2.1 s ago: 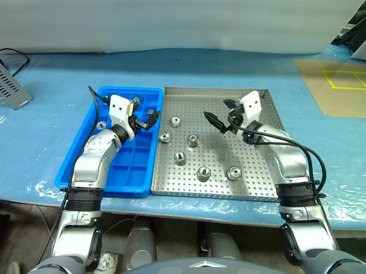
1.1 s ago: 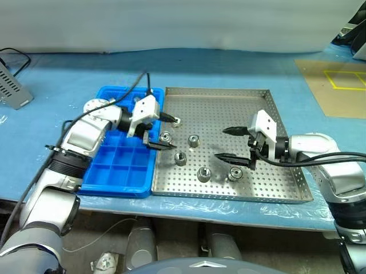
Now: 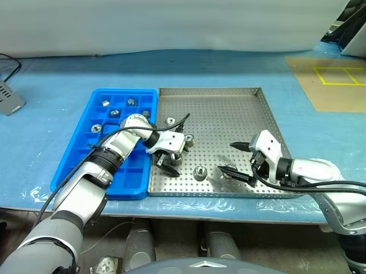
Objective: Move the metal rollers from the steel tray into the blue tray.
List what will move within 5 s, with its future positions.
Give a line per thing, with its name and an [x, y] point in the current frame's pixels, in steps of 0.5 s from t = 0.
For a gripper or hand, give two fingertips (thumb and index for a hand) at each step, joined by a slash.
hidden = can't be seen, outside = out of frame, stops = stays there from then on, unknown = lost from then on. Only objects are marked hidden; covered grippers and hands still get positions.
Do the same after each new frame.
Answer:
metal roller: [177, 159] [177, 158] [178, 156] [180, 152] [155, 128] [116, 135] [100, 137] [104, 143] [106, 146] hidden [83, 158]
metal roller: [189, 140] [189, 140] [189, 140] [189, 140] [192, 141] [201, 142] [211, 143] [209, 142] [206, 142] [198, 141] [189, 140]
metal roller: [200, 174] [199, 173] [200, 173] [200, 174] [202, 174] [210, 175] [218, 177] [216, 176] [214, 175] [207, 174] [200, 173]
metal roller: hidden hidden hidden hidden [163, 138] [172, 135] [182, 135] [181, 134] [178, 134] [171, 136] hidden
metal roller: [170, 122] [170, 122] [170, 122] [170, 122] [173, 122] [181, 121] hidden hidden hidden [182, 120] hidden
left gripper: [189, 151]/[180, 175] [188, 151]/[181, 172] [189, 152]/[184, 168] [189, 149]/[186, 161] [164, 121]/[166, 135] [121, 126]/[129, 137] [102, 126]/[115, 134] [107, 122]/[123, 132] [121, 111]/[138, 126] [167, 104]/[175, 121] [186, 125]/[187, 144]
right gripper: [230, 144]/[217, 167] [229, 141]/[217, 163] [228, 136]/[215, 158] [226, 131]/[213, 152] [202, 114]/[194, 140] [162, 114]/[162, 142] [148, 117]/[151, 145] [154, 116]/[156, 143] [163, 114]/[163, 141] [191, 111]/[183, 135] [218, 126]/[205, 147]

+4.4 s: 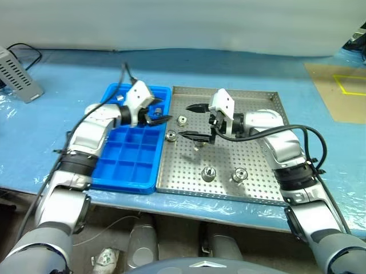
metal roller: hidden [83, 158] [82, 159] [83, 159] [82, 160] hidden hidden hidden [102, 146] hidden hidden
metal roller: [200, 141] [191, 140] [188, 140] [188, 141] [189, 138] [169, 128] [131, 123] [121, 127] [124, 131] hidden hidden
metal roller: [209, 174] [202, 173] [199, 172] [199, 172] [199, 173] [199, 173] [210, 176] [214, 176] [213, 175] [207, 174] [202, 173]
metal roller: [171, 136] hidden hidden hidden hidden [160, 138] [172, 136] [177, 135] [177, 135] [168, 136] hidden
metal roller: [182, 120] hidden [169, 122] hidden hidden [169, 122] [183, 121] [188, 121] [188, 121] [179, 121] [172, 122]
left gripper: [163, 100]/[172, 116] [182, 121]/[185, 139] [191, 133]/[193, 151] [193, 137]/[194, 150] [194, 134]/[195, 145] [173, 121]/[178, 133] [131, 117]/[141, 127] [119, 121]/[130, 130] [130, 108]/[146, 122] [171, 112]/[179, 132] [189, 133]/[190, 154]
right gripper: [186, 108]/[178, 133] [213, 123]/[200, 145] [224, 128]/[209, 148] [224, 126]/[208, 146] [222, 124]/[207, 145] [201, 112]/[190, 135] [171, 113]/[167, 138] [163, 115]/[161, 141] [173, 114]/[168, 139] [199, 112]/[189, 135] [220, 120]/[206, 141]

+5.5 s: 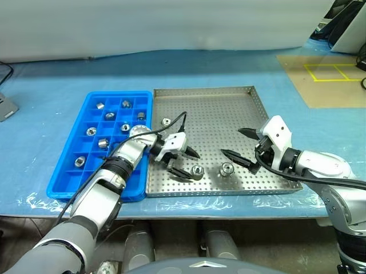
metal roller: [80, 162] [78, 163] [77, 164] [80, 161] hidden hidden [110, 143] hidden hidden hidden hidden
metal roller: [104, 143] [102, 145] [101, 145] hidden hidden [133, 130] [133, 130] [130, 131] hidden hidden hidden
metal roller: [197, 172] [197, 167] [196, 159] [182, 132] [135, 126] [112, 144] [116, 153] [115, 163] [108, 167] [106, 168] [105, 168]
metal roller: hidden hidden hidden [159, 139] [171, 136] [183, 135] [183, 135] [181, 135] [173, 135] [170, 135] [170, 134]
metal roller: [166, 123] [164, 123] [163, 123] hidden [178, 122] hidden hidden hidden [182, 121] stops
left gripper: [200, 158]/[194, 178] [203, 161]/[199, 175] [201, 154]/[200, 167] [186, 126]/[190, 140] [132, 121]/[143, 131] [105, 141]/[120, 148] [108, 147]/[124, 156] [124, 120]/[137, 138] [145, 125]/[155, 143] stops
right gripper: [238, 130]/[221, 150] [240, 130]/[222, 150] [233, 130]/[217, 151] [205, 120]/[194, 143] [167, 121]/[164, 147] [151, 125]/[152, 152] [155, 126]/[156, 152] [162, 118]/[159, 143] [177, 126]/[169, 145] [177, 128]/[167, 145] [173, 128]/[164, 140]

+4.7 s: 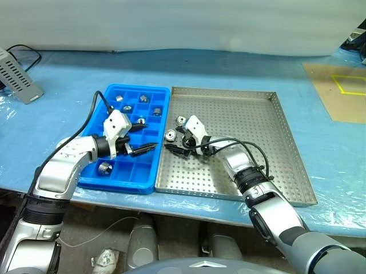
metal roller: hidden hidden hidden [98, 148] [108, 143] [110, 142] hidden [91, 153] [92, 152] hidden hidden
metal roller: hidden hidden [118, 135] [121, 134] hidden [131, 130] [126, 131] hidden hidden hidden hidden
metal roller: [105, 168] [105, 168] [105, 169] [106, 168] [116, 162] [116, 162] [109, 166] [101, 171] stops
metal roller: [170, 135] [170, 134] [176, 124] [145, 124] [136, 132] [141, 143] [134, 150] [125, 154] stops
left gripper: [148, 126]/[158, 143] [146, 126]/[157, 144] [134, 123]/[146, 140] [110, 126]/[128, 140] [92, 136]/[113, 150] [104, 127]/[123, 142] [131, 116]/[144, 133] [143, 114]/[155, 131] [146, 117]/[157, 134] [146, 119]/[157, 136] [147, 120]/[159, 137]
right gripper: [175, 128]/[164, 145] [172, 127]/[165, 136] [177, 117]/[171, 128] [144, 116]/[141, 130] [135, 123]/[132, 138] [144, 121]/[141, 140] [172, 105]/[165, 121] [181, 113]/[171, 124] [179, 116]/[169, 127] [178, 115]/[167, 125] [177, 115]/[168, 122]

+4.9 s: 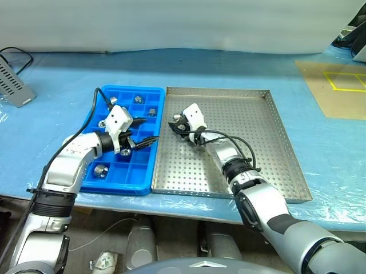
metal roller: [101, 171] [101, 171] [101, 171] [100, 171] [101, 171] [101, 171] [100, 172] hidden hidden [72, 156] [55, 121]
metal roller: [178, 119] [173, 119] [174, 118] [170, 120] [170, 119] [171, 118] [168, 118] stops
left gripper: [147, 120]/[158, 136] [147, 120]/[159, 138] [147, 120]/[159, 138] [146, 119]/[158, 136] [145, 118]/[158, 134] [145, 117]/[158, 133] [148, 115]/[161, 131] [157, 111]/[168, 129] [151, 110]/[164, 129] [146, 110]/[160, 126] [147, 111]/[161, 127]
right gripper: [178, 115]/[168, 123] [173, 114]/[169, 120] [174, 112]/[170, 118] [175, 98]/[172, 102] [172, 97]/[161, 107] [180, 107]/[166, 116] [176, 112]/[162, 122] [169, 113]/[159, 120] [177, 106]/[168, 113] [194, 96]/[185, 103] [204, 97]/[195, 104]
human hand: outside outside outside outside outside outside outside [90, 174]/[101, 170] [89, 179]/[101, 173] [64, 161]/[79, 150] [48, 131]/[61, 114]

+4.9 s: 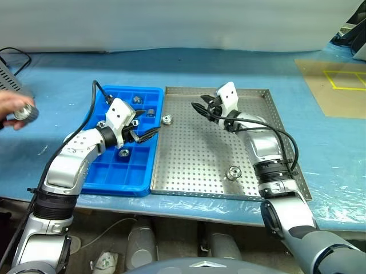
metal roller: hidden hidden hidden hidden hidden [96, 150] [92, 153] [89, 155] hidden hidden hidden
metal roller: hidden hidden hidden hidden hidden [118, 135] [114, 137] [110, 139] hidden hidden hidden
metal roller: [26, 113] [168, 154] [175, 173] [179, 178] [179, 177] [180, 177] [178, 177] [175, 177] stops
left gripper: [146, 110]/[161, 127] [148, 112]/[161, 128] [149, 114]/[163, 130] [147, 115]/[161, 132] [154, 128]/[165, 147] [157, 144]/[165, 166] [161, 109]/[168, 132] [164, 73]/[171, 95] [192, 125]/[194, 148] [178, 151]/[172, 174] [180, 164]/[173, 190]
right gripper: [201, 96]/[192, 103] [216, 100]/[206, 108] [217, 111]/[209, 119] [204, 129]/[199, 140] [192, 153]/[191, 166] [188, 162]/[188, 177] [199, 158]/[197, 171] [212, 148]/[207, 160] [209, 136]/[203, 148] [211, 144]/[204, 155] [228, 158]/[221, 168]
human hand: [19, 124]/[34, 105] [165, 160]/[172, 148] outside outside outside outside outside outside outside outside outside

